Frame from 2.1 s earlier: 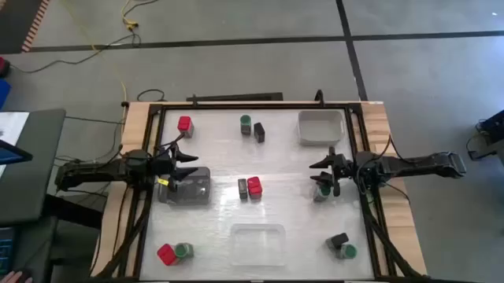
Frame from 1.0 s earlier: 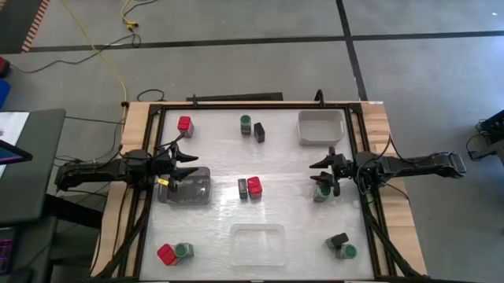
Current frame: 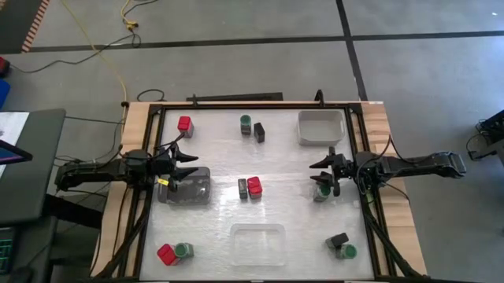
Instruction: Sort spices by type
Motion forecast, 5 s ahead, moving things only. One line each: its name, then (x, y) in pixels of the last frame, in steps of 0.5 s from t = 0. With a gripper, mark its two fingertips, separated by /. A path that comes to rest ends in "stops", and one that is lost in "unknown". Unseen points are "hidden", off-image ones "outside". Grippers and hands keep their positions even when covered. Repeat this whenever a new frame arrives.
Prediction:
robot's right gripper: (310, 177)/(309, 167) (310, 177)/(309, 167) (310, 177)/(309, 167) (310, 177)/(309, 166) (310, 177)/(309, 167) (310, 177)/(310, 165) (310, 180)/(310, 163) (313, 174)/(312, 156) (319, 164)/(320, 146) (321, 187)/(321, 167) (326, 196)/(326, 176)

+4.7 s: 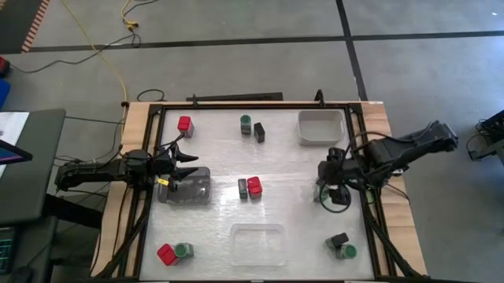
green-lidded spice jar: (322, 193) (322, 193) (322, 193) hidden hidden (303, 176) (311, 148) hidden hidden hidden hidden
robot's right gripper: (324, 194)/(323, 174) (324, 197)/(325, 178) (323, 202)/(322, 183) (321, 203)/(321, 187) (318, 199)/(319, 188) (304, 196)/(305, 185) (309, 148)/(310, 138) (317, 127)/(316, 118) (314, 123)/(315, 114) (312, 122)/(310, 113) (310, 126)/(310, 118)

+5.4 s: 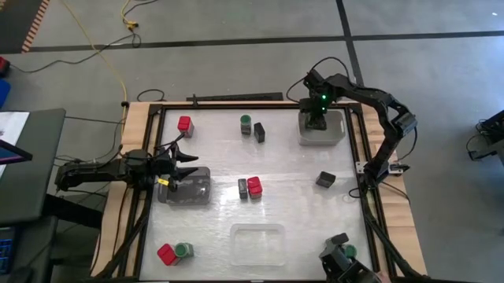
robot's right gripper: (309, 125)/(309, 116) (309, 125)/(309, 116) (310, 124)/(310, 116) (310, 125)/(310, 115) (311, 125)/(311, 114) (311, 116)/(316, 106) (303, 115)/(314, 108) (292, 133)/(302, 125) (281, 143)/(289, 133) (267, 162)/(278, 153) (245, 175)/(258, 167)

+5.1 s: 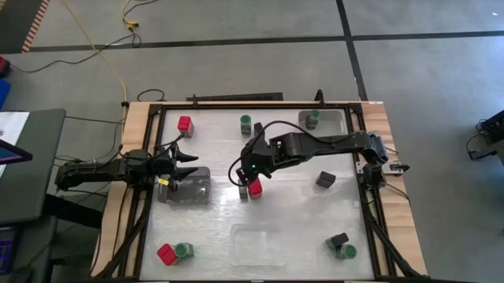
robot's right gripper: (245, 173)/(259, 165) (248, 175)/(263, 168) (253, 180)/(268, 173) (249, 179)/(264, 173) (249, 176)/(264, 170) (249, 146)/(263, 139) (256, 131)/(268, 123) (253, 134)/(264, 128) (255, 134)/(261, 131) (258, 138)/(263, 135) (268, 162)/(273, 156)

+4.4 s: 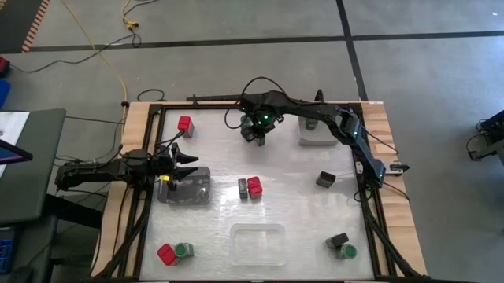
robot's right gripper: (256, 137)/(262, 134) (261, 152)/(267, 147) (279, 196)/(283, 188) (276, 229)/(277, 221) (276, 239)/(277, 231) (273, 243)/(273, 235) (273, 240)/(273, 231) (269, 242)/(269, 232) stops

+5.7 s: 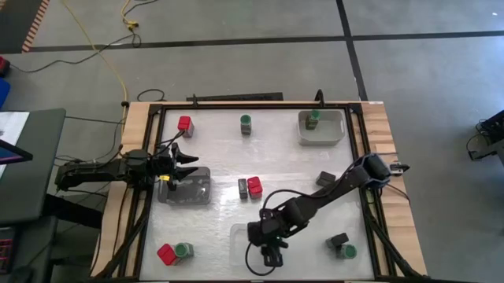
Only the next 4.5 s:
robot's right gripper: (263, 256)/(262, 243) (269, 260)/(267, 248) (265, 259)/(264, 247) (262, 255)/(261, 243) (257, 238)/(258, 225) (265, 205)/(273, 196) (265, 203)/(275, 197) (261, 196)/(271, 190) (257, 190)/(267, 183) (256, 190)/(266, 184)

